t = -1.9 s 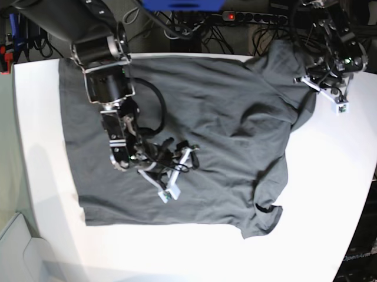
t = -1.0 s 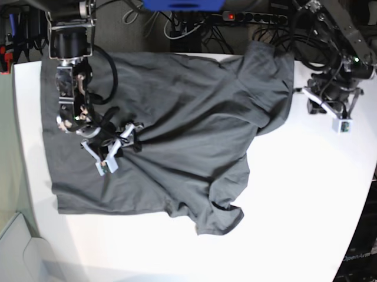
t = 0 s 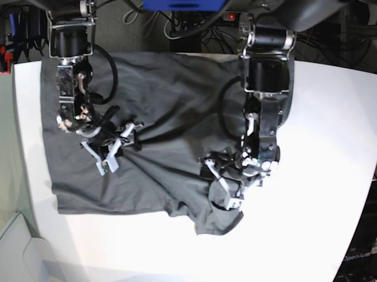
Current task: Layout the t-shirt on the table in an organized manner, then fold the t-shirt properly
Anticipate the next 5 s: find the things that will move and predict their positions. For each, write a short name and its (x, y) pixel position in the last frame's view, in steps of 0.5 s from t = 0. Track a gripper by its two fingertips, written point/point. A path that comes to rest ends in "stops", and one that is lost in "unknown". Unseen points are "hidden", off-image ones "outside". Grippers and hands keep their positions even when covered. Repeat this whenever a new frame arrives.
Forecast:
robot's left gripper: (233, 179)/(206, 173) (225, 178)/(224, 178) (288, 196)/(287, 196) (318, 213)/(317, 213) (338, 240)/(335, 240) (329, 203)/(296, 205) (272, 206)/(237, 201) (253, 203)/(222, 205) (243, 193)/(213, 197) (239, 204)/(237, 204) (253, 240)/(251, 240)

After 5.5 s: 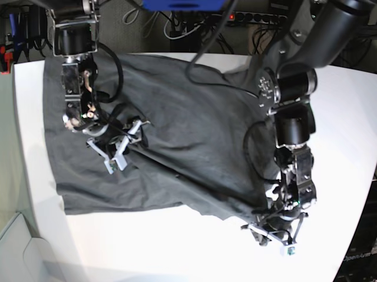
dark grey t-shirt: (166, 133) (167, 134) (167, 134) (167, 134) (167, 134) (171, 128) (173, 124) (175, 124) stops
robot's left gripper: (263, 239)/(261, 240) (286, 228)/(268, 231) (307, 176)/(289, 182) (297, 180)/(272, 186) (280, 140)/(257, 146) (286, 108)/(285, 108) (292, 94)/(291, 94) (299, 105)/(297, 105) (307, 100)/(296, 102) (325, 122)/(308, 126) (341, 168)/(319, 179)
robot's right gripper: (147, 142)/(131, 147) (148, 139)/(132, 145) (148, 129)/(131, 136) (170, 129)/(154, 139) (174, 130)/(157, 140) (174, 131)/(157, 141) (185, 127)/(168, 137) (191, 111)/(175, 119) (192, 113)/(176, 121) (191, 114)/(176, 122) (188, 116)/(172, 124)

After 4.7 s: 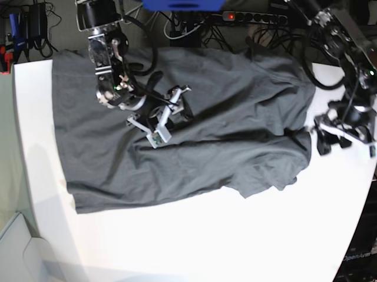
robot's left gripper: (339, 146)/(320, 151) (327, 169)/(305, 179) (309, 164)/(287, 173) (295, 189)/(293, 190) (302, 220)/(300, 221) (314, 235)/(303, 243) (322, 218)/(309, 223) (323, 151)/(309, 154) (357, 150)/(344, 155) (354, 173)/(342, 180) (353, 185)/(342, 193)
robot's right gripper: (189, 114)/(174, 122) (188, 117)/(172, 125) (185, 119)/(169, 127) (182, 119)/(166, 127) (181, 118)/(165, 127) (179, 117)/(163, 126) (193, 114)/(178, 125) (252, 123)/(243, 130) (245, 112)/(238, 118) (229, 94)/(224, 98) (208, 97)/(204, 100)

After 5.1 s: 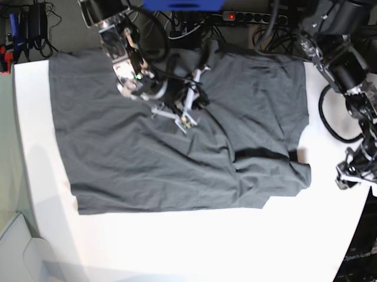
robot's left gripper: (352, 180)/(340, 187) (360, 150)/(348, 155) (358, 166)/(345, 172) (324, 202)/(311, 207) (295, 193)/(282, 198) (291, 179)/(279, 183) (283, 179)/(282, 179) (287, 213)/(286, 214) (289, 237)/(288, 237) (307, 221)/(292, 228) (303, 189)/(282, 192)
robot's right gripper: (206, 101)/(203, 104) (235, 139)/(233, 140) (232, 114)/(231, 115) (214, 102)/(213, 102) (212, 102)/(211, 102) (212, 103)/(211, 104) stops

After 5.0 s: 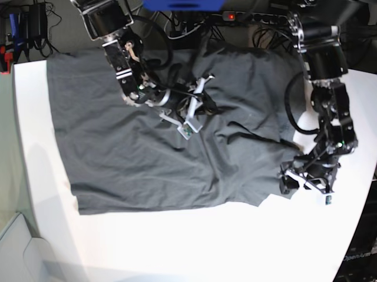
robot's left gripper: (303, 189)/(282, 192) (285, 130)/(274, 131) (278, 114)/(278, 114) (275, 90)/(274, 90) (283, 99)/(282, 99) (282, 96)/(282, 96) (283, 85)/(282, 85) (285, 82)/(280, 83) (298, 88)/(275, 92) (295, 129)/(276, 137) (288, 124)/(271, 133)
robot's right gripper: (210, 105)/(209, 105) (207, 108)/(206, 109) (207, 109)/(206, 109) (205, 114)/(204, 114) (205, 114)/(204, 115) (205, 115)/(204, 115) (204, 116)/(204, 116) (204, 116)/(203, 117) (204, 117)/(203, 118) (200, 120)/(199, 120) (198, 136)/(197, 137)

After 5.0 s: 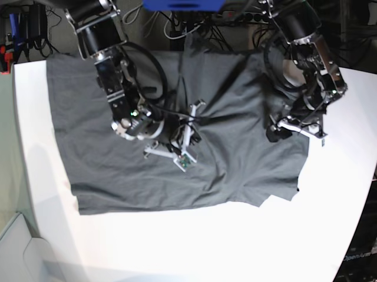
dark grey t-shirt: (178, 128) (178, 128) (178, 128) (178, 128) (175, 126) (170, 122) (168, 121) (167, 120) stops
robot's left gripper: (288, 124)/(271, 133) (292, 114)/(274, 122) (291, 114)/(274, 122) (288, 117)/(270, 123) (287, 118)/(269, 124) (278, 117)/(259, 123) (275, 113)/(255, 118) stops
robot's right gripper: (198, 136)/(197, 137) (216, 165)/(215, 166) (233, 194)/(222, 202) (227, 162)/(217, 169) (191, 160)/(183, 164) (184, 126)/(175, 132) (177, 112)/(168, 118) (191, 166)/(178, 175) (202, 185)/(190, 192) (216, 171)/(205, 180) (210, 166)/(199, 173)

